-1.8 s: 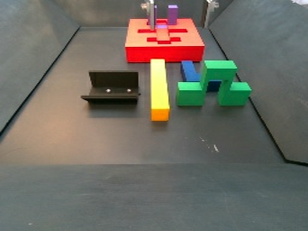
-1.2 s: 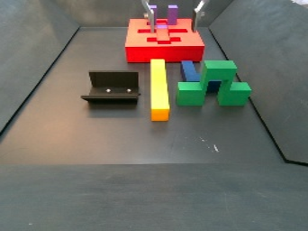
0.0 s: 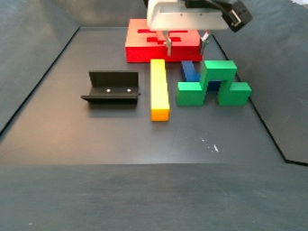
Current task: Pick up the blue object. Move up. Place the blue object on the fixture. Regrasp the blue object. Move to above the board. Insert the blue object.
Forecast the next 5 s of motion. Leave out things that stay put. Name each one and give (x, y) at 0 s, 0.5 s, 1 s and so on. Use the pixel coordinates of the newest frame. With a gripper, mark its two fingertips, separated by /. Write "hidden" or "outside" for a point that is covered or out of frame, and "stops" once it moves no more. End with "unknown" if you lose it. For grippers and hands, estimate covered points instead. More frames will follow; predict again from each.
blue U-shaped block: (203, 77) (203, 77) (203, 77) (203, 77) (202, 77) (202, 77) (203, 77) (204, 69) (203, 57) (184, 36) (162, 13)
gripper: (168, 54)/(197, 53) (168, 62)/(197, 61) (169, 67)/(197, 65) (169, 67)/(197, 66) (176, 67)/(189, 66) (177, 68)/(189, 67) (178, 67)/(191, 67) (178, 64)/(190, 63) (178, 48)/(192, 48) (157, 28)/(171, 29) outside

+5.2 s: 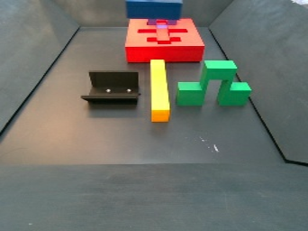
blue U-shaped block: (154, 4) (137, 8) (131, 25) (125, 42) (120, 59) (112, 73) (110, 76) stops
gripper: outside outside (114, 15)/(130, 14) (105, 29)/(121, 28) (97, 38)/(113, 39) (90, 53)/(106, 54) (76, 52)/(111, 56) (65, 52)/(102, 54) (65, 53)/(103, 54) (64, 53)/(102, 54) (68, 51)/(106, 52)

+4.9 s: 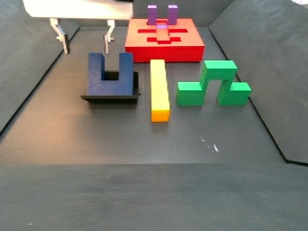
blue U-shaped block: (110, 76) (110, 76) (110, 76) (110, 76) (110, 76) (109, 76) (107, 75) (102, 60) (94, 34) (86, 8) hidden
gripper: (68, 51)/(105, 52) (67, 50)/(105, 51) (68, 53)/(105, 53) (71, 54)/(107, 55) (72, 63)/(107, 64) (84, 68)/(99, 68) (85, 66)/(100, 67) (81, 64)/(97, 65) (80, 63)/(96, 64) outside outside

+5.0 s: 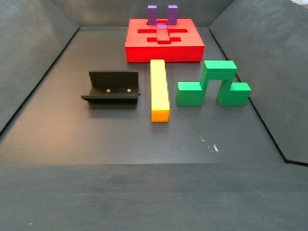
blue U-shaped block: hidden hidden hidden hidden hidden (157, 6) (157, 11) (158, 18) (160, 23) (164, 23) (165, 24)
gripper: outside outside outside outside outside outside (136, 5)/(150, 5) (137, 14)/(150, 14) (138, 15)/(151, 16) (143, 15)/(155, 15) (143, 15)/(156, 16)

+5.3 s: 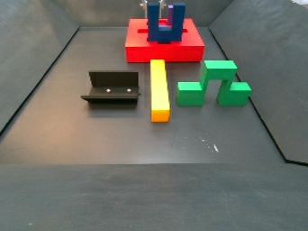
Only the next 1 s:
blue U-shaped block: (166, 25) (165, 30) (165, 38)
gripper: (145, 16)/(158, 17) (145, 22)/(158, 22) (146, 32)/(158, 32)

